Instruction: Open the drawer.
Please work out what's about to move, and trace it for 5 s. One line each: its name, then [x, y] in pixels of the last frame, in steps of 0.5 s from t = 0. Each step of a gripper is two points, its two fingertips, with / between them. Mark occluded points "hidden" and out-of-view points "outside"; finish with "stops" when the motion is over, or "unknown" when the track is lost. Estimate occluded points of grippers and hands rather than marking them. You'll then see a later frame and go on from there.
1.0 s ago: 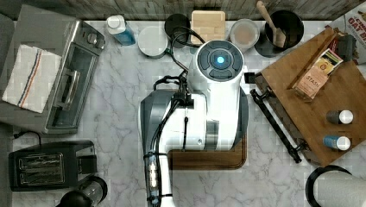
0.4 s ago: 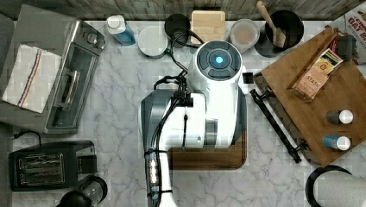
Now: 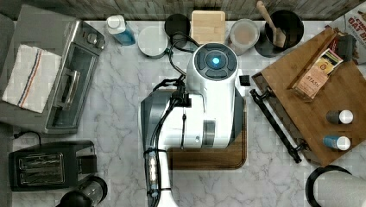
gripper: [211, 111]/[189, 92] [214, 126]/[186, 119] [228, 135]/[199, 140] [264, 121]/[235, 132] [294, 126]/[267, 137] [289, 133]/[266, 148] [288, 135]/[265, 148] [285, 125]/[264, 139] [282, 122]/[261, 134] [280, 122]/[260, 136] [279, 121]/[260, 136]

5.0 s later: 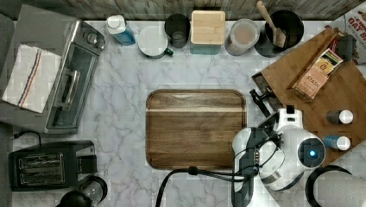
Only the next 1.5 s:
wooden drawer with black handle: [283, 121] [279, 124] [276, 126] [276, 126]
gripper: [279, 121]/[260, 136] [276, 126]/[259, 143] [269, 134]/[248, 147] [242, 163]/[219, 173]

